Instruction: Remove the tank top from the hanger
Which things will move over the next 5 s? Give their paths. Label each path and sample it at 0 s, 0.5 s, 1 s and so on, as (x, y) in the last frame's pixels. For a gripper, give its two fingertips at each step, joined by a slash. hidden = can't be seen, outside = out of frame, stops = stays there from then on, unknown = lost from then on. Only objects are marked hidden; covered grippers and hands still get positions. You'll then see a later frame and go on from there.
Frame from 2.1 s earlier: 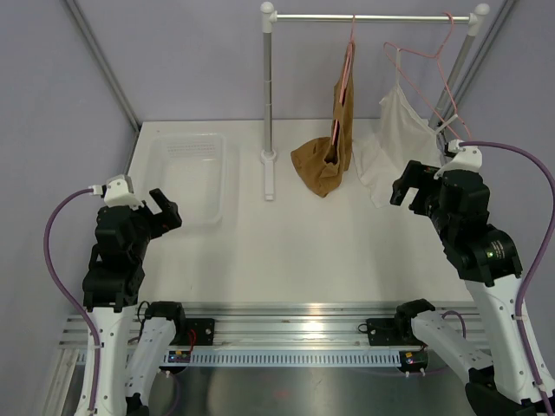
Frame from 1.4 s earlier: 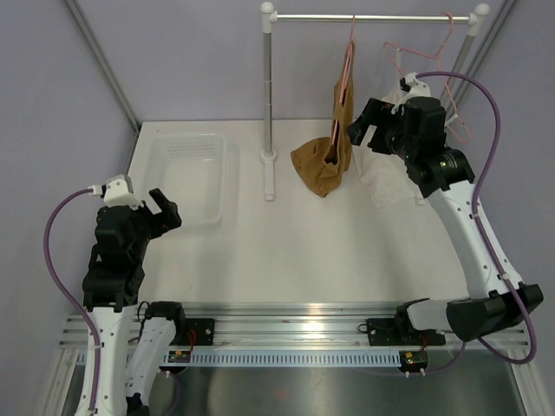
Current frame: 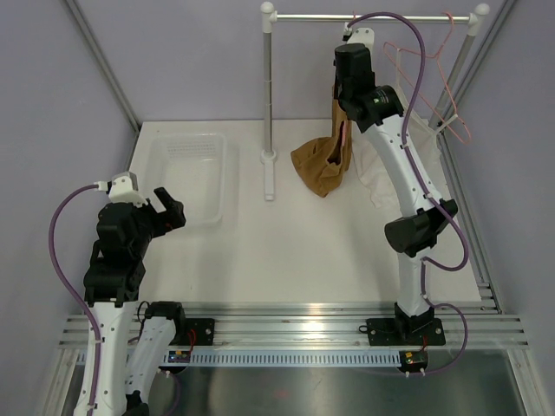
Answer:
brown tank top: (330, 143) (329, 144) (330, 147) (333, 153) (337, 177) (340, 211) (340, 230) (338, 232) (334, 230) (309, 221) (311, 243)
pink wire hanger: (347, 87) (345, 87) (349, 96) (358, 111) (362, 146) (357, 188) (350, 211) (346, 212) (345, 212) (337, 211) (336, 159)
robot's left gripper: (149, 213)/(181, 203) (149, 213)/(181, 203) (149, 213)/(181, 203) (154, 211)/(186, 203) (197, 190)/(224, 186) (284, 183)/(314, 193) (280, 181)/(307, 189) (286, 181)/(302, 185) (287, 179)/(287, 179) (231, 172)/(232, 172) (285, 226)/(285, 226)
robot's right gripper: (347, 85)/(354, 85) (346, 89)/(346, 89) (349, 82)/(349, 82) (358, 93)/(358, 93) (365, 176)/(365, 176) (356, 222)/(356, 222) (353, 229)/(353, 229) (351, 229)/(351, 229) (350, 229)/(350, 229) (348, 230)/(348, 230) (331, 178)/(331, 178)

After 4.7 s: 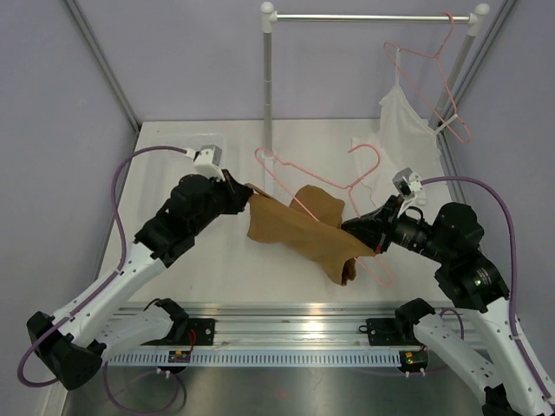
brown tank top: (310, 231) (312, 254) (304, 258) (304, 258) (304, 258) (304, 258) (304, 258) (304, 259) (273, 219) (226, 190) (184, 176)
pink wire hanger: (332, 200) (340, 124) (372, 115) (381, 72) (377, 73) (375, 78) stops
robot's left gripper: (251, 189)/(251, 189) (273, 232)/(273, 232) (231, 217)/(261, 224) (197, 225)/(229, 235) (192, 223)/(225, 231) (214, 219)/(246, 225) (289, 243)/(316, 256) (306, 259)/(306, 259) (280, 202)/(280, 202) (189, 133)/(189, 133) (158, 120)/(158, 120)
robot's right gripper: (344, 223)/(344, 223) (339, 153)/(339, 153) (372, 130)/(372, 130) (380, 83)/(380, 83) (374, 86)/(374, 86) (373, 82)/(410, 83) (377, 183)/(407, 177) (376, 210)/(404, 199) (376, 214)/(405, 204) (381, 213)/(412, 205) (380, 214)/(411, 207)

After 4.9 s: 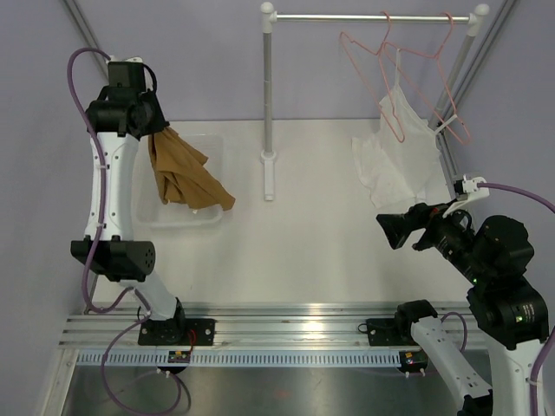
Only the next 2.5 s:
brown tank top: (184, 174) (183, 186) (186, 195) stops
robot's left gripper: (159, 125)/(159, 125) (157, 123)/(158, 123) (151, 156)/(185, 147) (133, 233)/(170, 225) (128, 237)/(165, 230) (129, 236)/(167, 230)
robot's right gripper: (380, 214)/(411, 207) (377, 217)/(408, 211) (382, 215)/(413, 211) (410, 199)/(450, 201) (416, 220)/(456, 222) (412, 219)/(451, 221)

